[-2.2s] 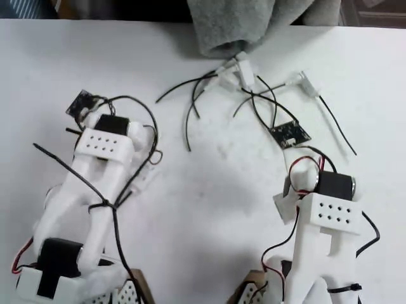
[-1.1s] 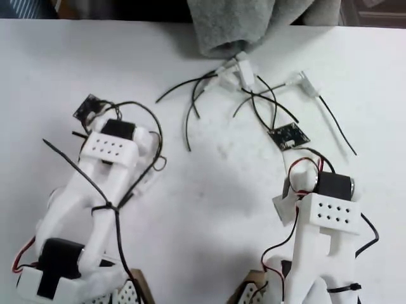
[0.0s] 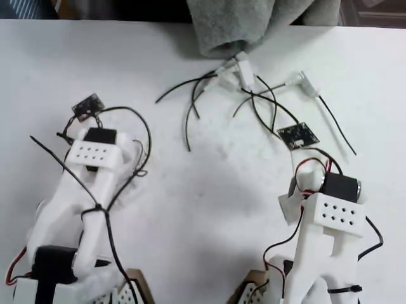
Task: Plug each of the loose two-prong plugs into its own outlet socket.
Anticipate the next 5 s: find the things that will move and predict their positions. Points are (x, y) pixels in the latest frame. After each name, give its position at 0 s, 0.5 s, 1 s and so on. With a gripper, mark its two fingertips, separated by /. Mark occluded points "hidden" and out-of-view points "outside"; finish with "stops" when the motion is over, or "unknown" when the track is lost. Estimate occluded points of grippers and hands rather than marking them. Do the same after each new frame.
white socket with black wire: (124, 194) (124, 194) (124, 194) (124, 194) (124, 194) (122, 195) (114, 199) (107, 197) (108, 189) (112, 178) (132, 111)
left gripper: (119, 173)/(141, 176) (117, 151)/(175, 146) (58, 123)/(117, 114) (0, 105)/(45, 93) outside (0, 146)/(2, 160) (0, 146)/(3, 161) (0, 146)/(6, 162) stops
right gripper: (292, 191)/(301, 187) (292, 191)/(301, 187) (266, 192)/(278, 183) (202, 195)/(212, 177) (137, 197)/(143, 174) (123, 195)/(129, 174) (113, 193)/(117, 178) (108, 188)/(112, 177) (110, 180)/(114, 170) (114, 171)/(119, 160) (138, 109)/(146, 100)

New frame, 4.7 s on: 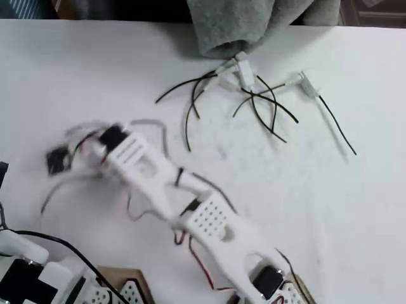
white socket with black wire: (114, 173) (159, 74) (212, 56) (240, 61) (271, 71) (276, 74) stops
left gripper: (0, 147)/(8, 163) (0, 147)/(8, 163) (0, 147)/(8, 163) (0, 147)/(8, 163) (0, 154)/(24, 162) (26, 170)/(85, 174) (31, 172)/(98, 173) (29, 168)/(97, 167) (21, 161)/(92, 157) (3, 134)/(77, 132) (22, 196)/(137, 202)
right gripper: (116, 167)/(121, 156) (167, 75)/(176, 67) (219, 53)/(233, 43) (245, 48)/(263, 37) (293, 19)/(323, 9) (386, 48)/(392, 59) (384, 113)/(405, 124) (356, 183)/(405, 189) (324, 236)/(392, 238) (300, 211)/(361, 213) (294, 199)/(352, 201)

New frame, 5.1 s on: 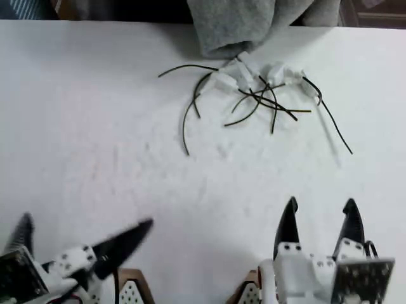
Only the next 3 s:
left gripper: (28, 213)/(152, 221) (70, 199)/(170, 237) (82, 185)/(160, 206) (94, 189)/(119, 184) (100, 201)/(112, 201) (101, 211)/(111, 211) (101, 212)/(110, 212)
right gripper: (293, 197)/(351, 199) (281, 177)/(327, 179) (273, 173)/(291, 173) (265, 190)/(274, 191) (264, 200)/(272, 201) (261, 208)/(268, 209) (260, 210)/(268, 210)

